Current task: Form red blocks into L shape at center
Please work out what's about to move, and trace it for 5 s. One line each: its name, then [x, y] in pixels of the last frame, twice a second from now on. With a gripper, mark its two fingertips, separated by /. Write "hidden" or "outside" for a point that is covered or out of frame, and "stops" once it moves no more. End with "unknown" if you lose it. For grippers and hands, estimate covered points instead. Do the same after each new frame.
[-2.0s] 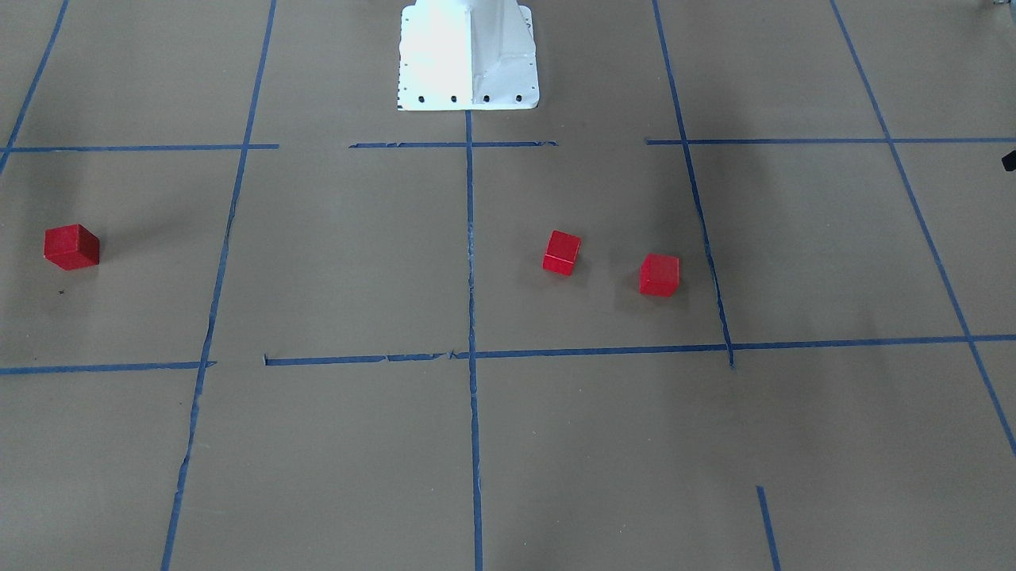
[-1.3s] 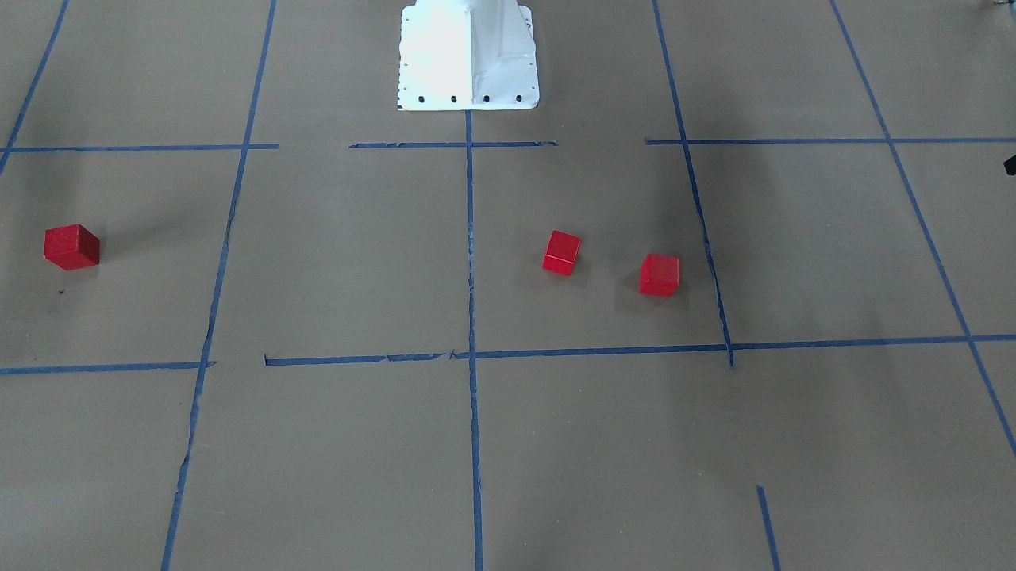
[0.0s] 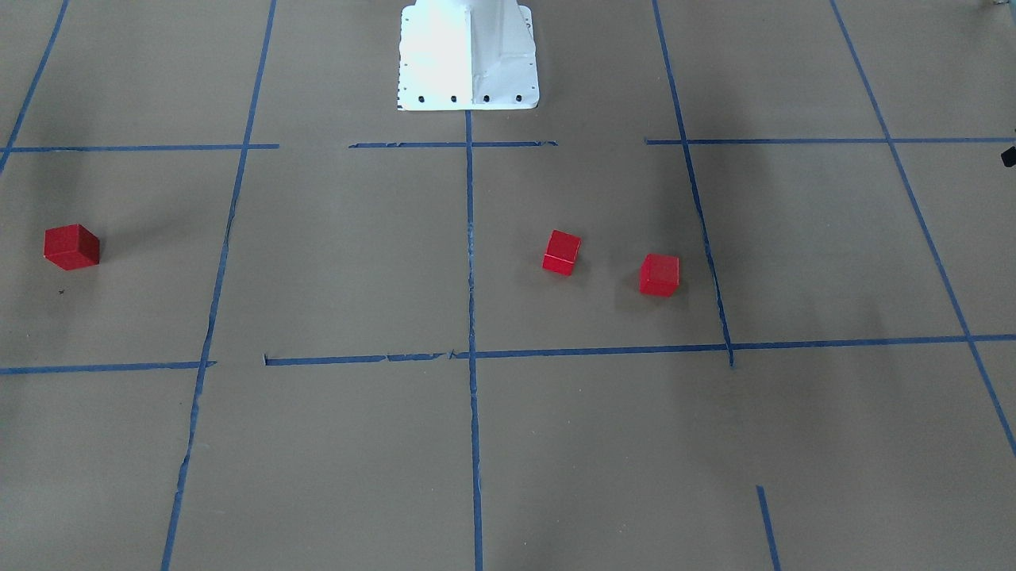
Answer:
red cube: [71, 247] [71, 247] [71, 247] [80, 247] [105, 246] [130, 244] [290, 217] [383, 205] [429, 205] [450, 210] [472, 216]
robot's right gripper: outside [31, 234]/outside [69, 236]/[6, 254] [65, 244]/[2, 260] [70, 248]/[20, 261] [133, 243]/[98, 253] [314, 213]/[282, 221] [415, 203]/[382, 206] [485, 217]/[454, 217] [498, 220]/[466, 219] [483, 218]/[452, 219]

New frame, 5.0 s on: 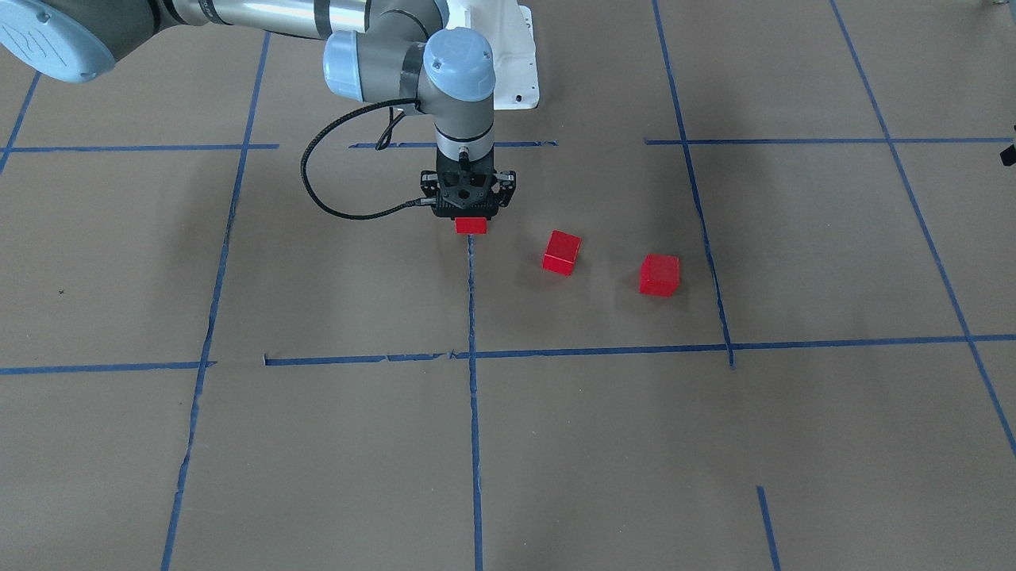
red cube: [562, 252] [562, 252] [562, 252] [562, 252] [562, 252] [562, 252] [562, 252] [561, 253] [558, 255] [537, 253] [508, 248]
robot's left gripper: outside/[998, 157] outside/[998, 157] outside/[999, 157] outside/[973, 168] [848, 221]/[798, 197] [680, 231]/[629, 208] [600, 240]/[548, 225] [590, 250]/[539, 236] [579, 255]/[545, 246] [555, 262]/[524, 254] [515, 260]/[483, 257]
robot's right gripper: [483, 218]/[452, 219] [480, 219]/[449, 219] [488, 215]/[434, 217] [444, 199]/[385, 202] [360, 208]/[298, 210] [317, 211]/[254, 213] [303, 211]/[238, 214] [293, 211]/[229, 214] stops

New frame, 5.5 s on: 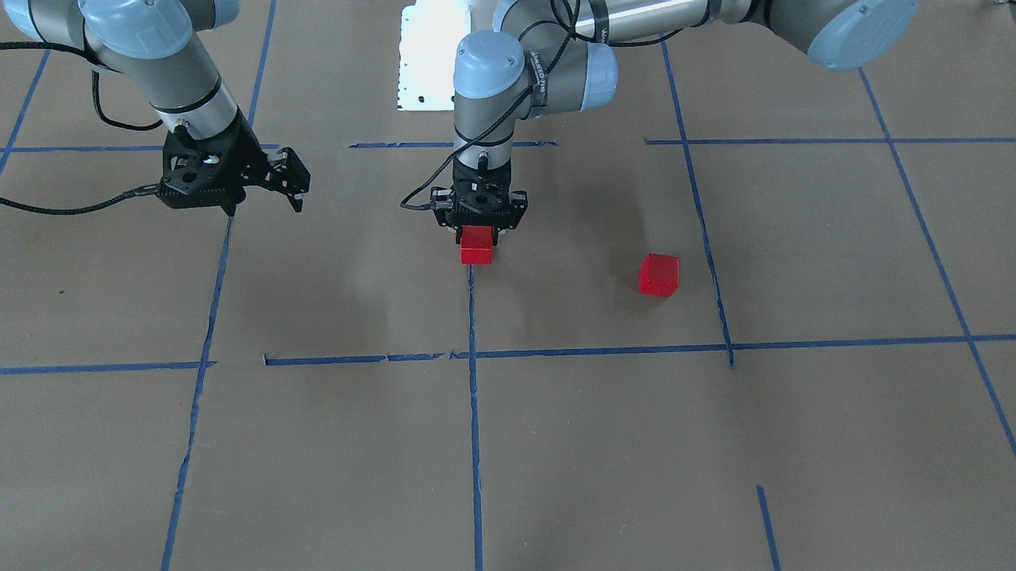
robot's left gripper: [491, 242]/[460, 241] [487, 238]/[456, 237] [486, 238]/[455, 237] [486, 237]/[454, 236] [493, 236]/[448, 234] [508, 244]/[452, 240] [609, 272]/[551, 267] [678, 274]/[621, 267] [699, 279]/[643, 270] [688, 267]/[635, 262] [688, 274]/[637, 272]

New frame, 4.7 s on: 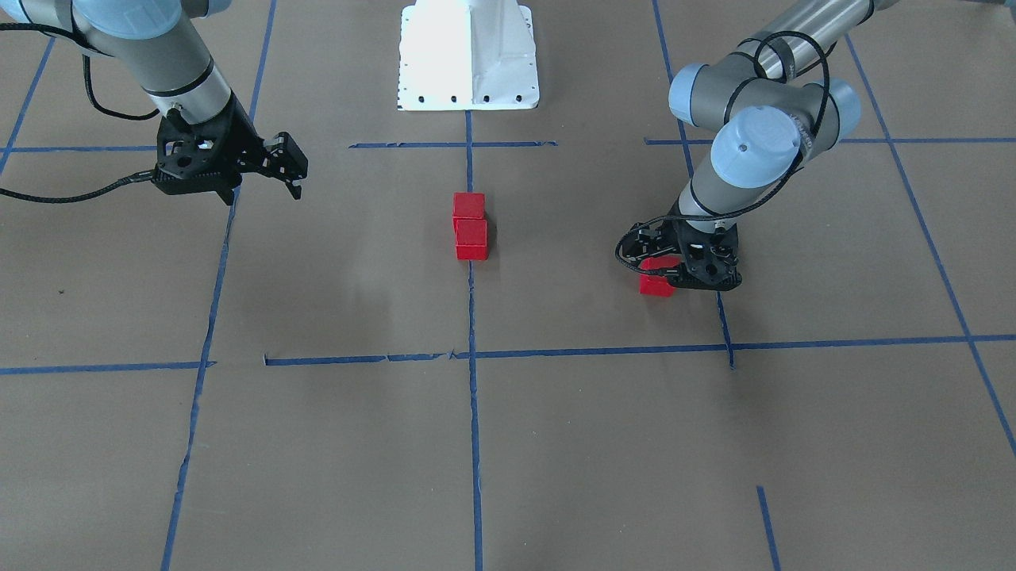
red cube: [659, 274] [660, 275] [662, 276] [623, 269] [564, 259] [531, 246] [517, 237] [514, 238] [511, 239] stops
robot's left gripper: [687, 267]/[635, 263] [686, 278]/[637, 276] [672, 284]/[642, 283] [628, 282]/[600, 294] [561, 251]/[549, 276] [528, 229]/[526, 256] [520, 226]/[520, 253] [512, 228]/[514, 255] stops

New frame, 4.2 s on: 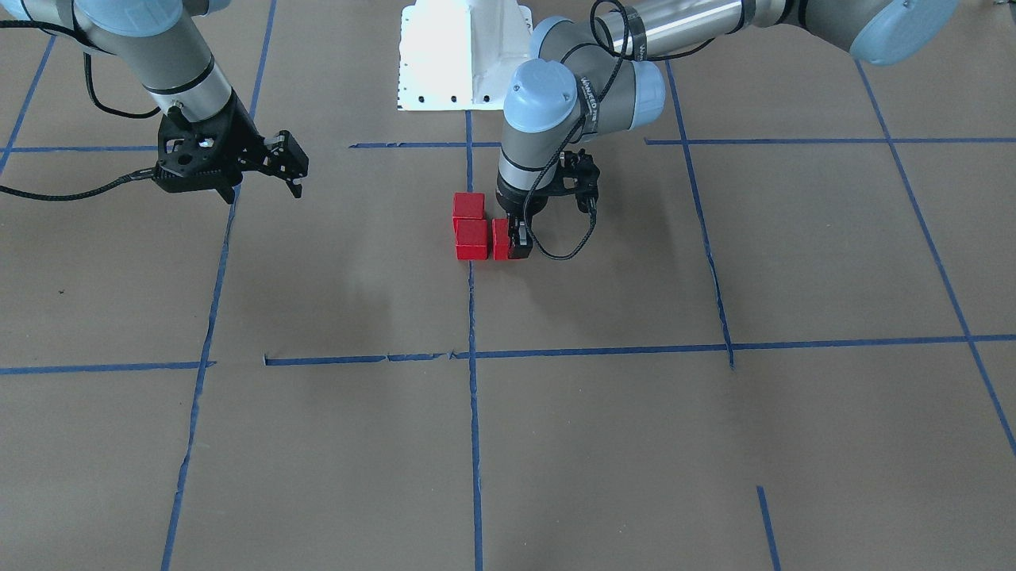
robot's left gripper: [510, 229]/[513, 255] [506, 228]/[508, 255] [503, 226]/[505, 253] [502, 224]/[504, 252] [498, 212]/[501, 257] [490, 201]/[492, 247] [548, 192]/[539, 238] [670, 192]/[645, 228] [841, 195]/[797, 216] [1007, 190]/[951, 196] outside
robot's right gripper: [293, 196]/[229, 202] [293, 196]/[228, 202] [288, 196]/[224, 202] [288, 196]/[224, 202] [288, 196]/[224, 202] [287, 194]/[222, 200] [210, 204]/[141, 212] [42, 228]/outside outside outside outside

